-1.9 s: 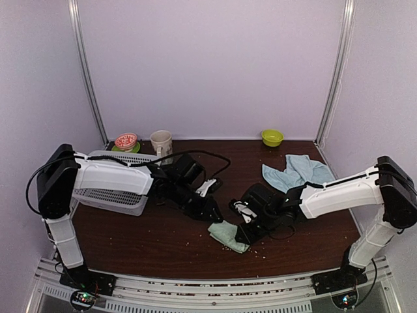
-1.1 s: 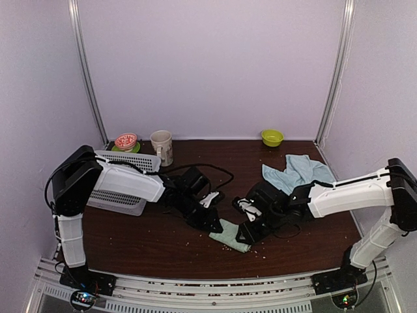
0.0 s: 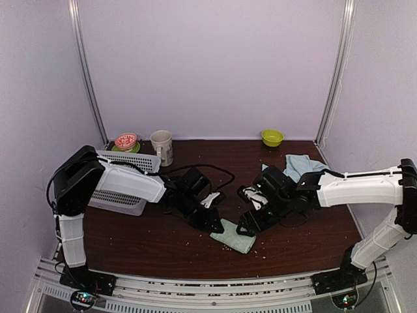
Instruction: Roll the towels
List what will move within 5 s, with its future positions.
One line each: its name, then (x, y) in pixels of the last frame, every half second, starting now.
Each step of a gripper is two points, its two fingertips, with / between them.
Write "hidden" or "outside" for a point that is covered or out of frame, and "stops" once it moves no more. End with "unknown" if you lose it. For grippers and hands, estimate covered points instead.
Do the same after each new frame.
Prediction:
pale green towel: (233, 236) (233, 236) (236, 235) (236, 233) (235, 233) (233, 232) (235, 231) (235, 231) (236, 231) (238, 231) (241, 231)
robot's left gripper: (220, 232)/(222, 232) (220, 232)/(222, 232) (225, 228)/(227, 229) (232, 222)/(234, 222) (229, 220)/(234, 221) (223, 218)/(231, 219) (224, 219)/(233, 220) (224, 216)/(236, 217) (230, 217)/(241, 218) (231, 217)/(242, 218) (227, 215)/(240, 216)
robot's right gripper: (238, 232)/(253, 224) (231, 236)/(246, 229) (235, 242)/(250, 238) (232, 244)/(248, 243) (235, 232)/(252, 233) (241, 230)/(255, 230) (247, 234)/(258, 234) (249, 233)/(261, 234) (252, 224)/(267, 224) (240, 234)/(255, 233) (244, 236)/(259, 235)

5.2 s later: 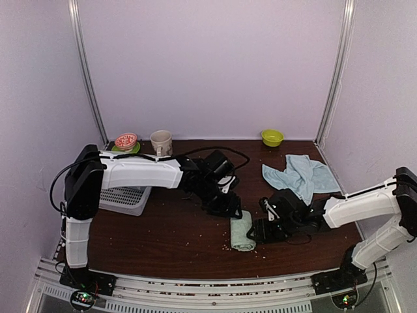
robot's left gripper: (228, 216)/(241, 218) (231, 215)/(244, 216) (243, 214)/(248, 215) (236, 225)/(243, 226) (231, 225)/(245, 226) (232, 223)/(247, 224) (228, 219)/(256, 220) (229, 227)/(257, 227) (230, 230)/(257, 229) (230, 232)/(257, 233) (230, 233)/(257, 234)
robot's right gripper: (248, 235)/(262, 235) (251, 235)/(263, 235) (251, 235)/(264, 235) (256, 230)/(271, 229) (260, 230)/(271, 230) (259, 229)/(269, 228) (262, 224)/(274, 223) (271, 219)/(284, 218) (273, 219)/(286, 219) stops

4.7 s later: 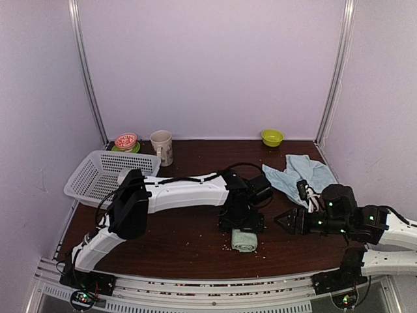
pale green towel: (244, 231) (239, 232) (233, 232) (230, 231) (230, 231) (230, 231) (230, 231) (227, 231) (213, 220) (133, 156) (121, 169)
robot's left gripper: (230, 233)/(258, 233) (225, 234)/(252, 236) (217, 231)/(244, 237) (218, 211)/(248, 217) (219, 224)/(247, 232) (217, 228)/(244, 237) (218, 234)/(244, 242) (222, 236)/(235, 241) (218, 229)/(223, 231) (136, 154)/(141, 153) (118, 171)/(122, 168)
robot's right gripper: (275, 219)/(288, 219) (275, 220)/(288, 220) (275, 222)/(288, 222) (274, 223)/(288, 223) (273, 226)/(287, 226) (273, 227)/(287, 226) (272, 227)/(286, 226) (272, 228)/(286, 227) (272, 226)/(286, 225) (269, 219)/(284, 218) (260, 218)/(276, 216)

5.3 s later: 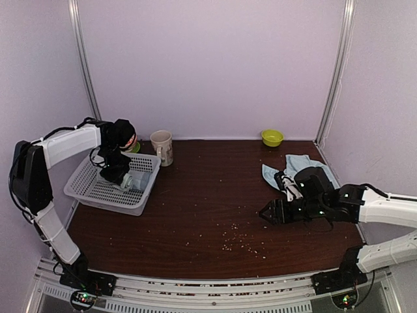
pale green towel: (118, 178) (124, 184) (126, 187) (127, 190) stops
robot's left gripper: (120, 184)/(122, 180) (129, 187)/(131, 184) (134, 193)/(135, 190) (129, 203)/(138, 186) (122, 194)/(135, 174) (122, 194)/(122, 194) (127, 199)/(127, 199) (133, 195)/(133, 195) (123, 194)/(131, 184) (111, 158)/(137, 148) (142, 159)/(170, 169)
robot's right gripper: (260, 214)/(275, 211) (262, 213)/(277, 210) (263, 213)/(278, 210) (263, 213)/(279, 210) (261, 215)/(277, 213) (259, 215)/(275, 212) (259, 213)/(274, 211) (260, 213)/(276, 210) (259, 209)/(275, 207) (293, 170)/(310, 177) (297, 189)/(312, 195)

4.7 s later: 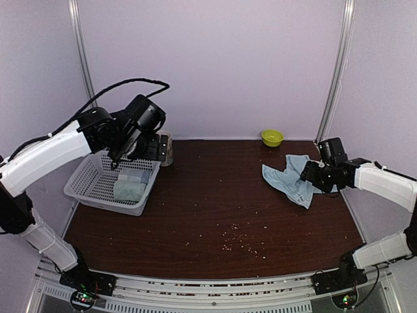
robot's left gripper: (131, 145)/(161, 148) (148, 158)/(175, 168) (154, 163)/(179, 172) (145, 171)/(171, 177) (146, 176)/(171, 182) (149, 176)/(174, 182) (151, 177)/(175, 183) (144, 184)/(168, 187) (149, 187)/(173, 192) (153, 186)/(176, 191) (155, 183)/(178, 188)
robot's right gripper: (301, 174)/(317, 183) (293, 196)/(309, 200) (288, 207)/(288, 207) (254, 192)/(271, 192) (280, 206)/(297, 201) (290, 207)/(300, 204) (275, 205)/(275, 205) (277, 184)/(293, 193) (310, 199)/(319, 213) (304, 201)/(309, 210) (295, 204)/(295, 205)

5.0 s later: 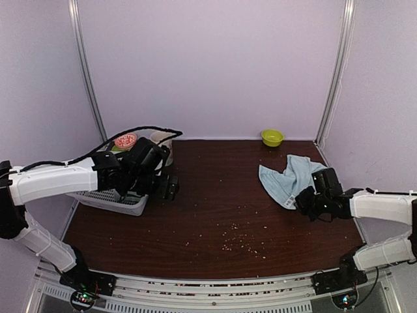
light blue towel: (297, 181) (271, 199) (271, 200) (271, 200) (272, 200) (272, 200) (273, 199) (233, 187) (185, 218) (178, 226) (176, 227)
robot's left gripper: (155, 183)/(178, 188) (131, 177)/(155, 180) (169, 197)/(190, 204) (207, 226)/(222, 225) (216, 227)/(223, 224) (218, 224)/(224, 223) (222, 228)/(223, 227) (201, 159)/(201, 159) (170, 209)/(170, 209) (177, 216)/(177, 216) (143, 210)/(143, 210)
robot's right gripper: (294, 204)/(295, 204) (202, 199)/(212, 212) (285, 167)/(295, 178) (299, 176)/(310, 186) (301, 175)/(311, 184) (303, 175)/(314, 184) (306, 174)/(317, 183) (310, 167)/(321, 175) (281, 191)/(292, 197) (227, 194)/(240, 197) (198, 203)/(211, 207)

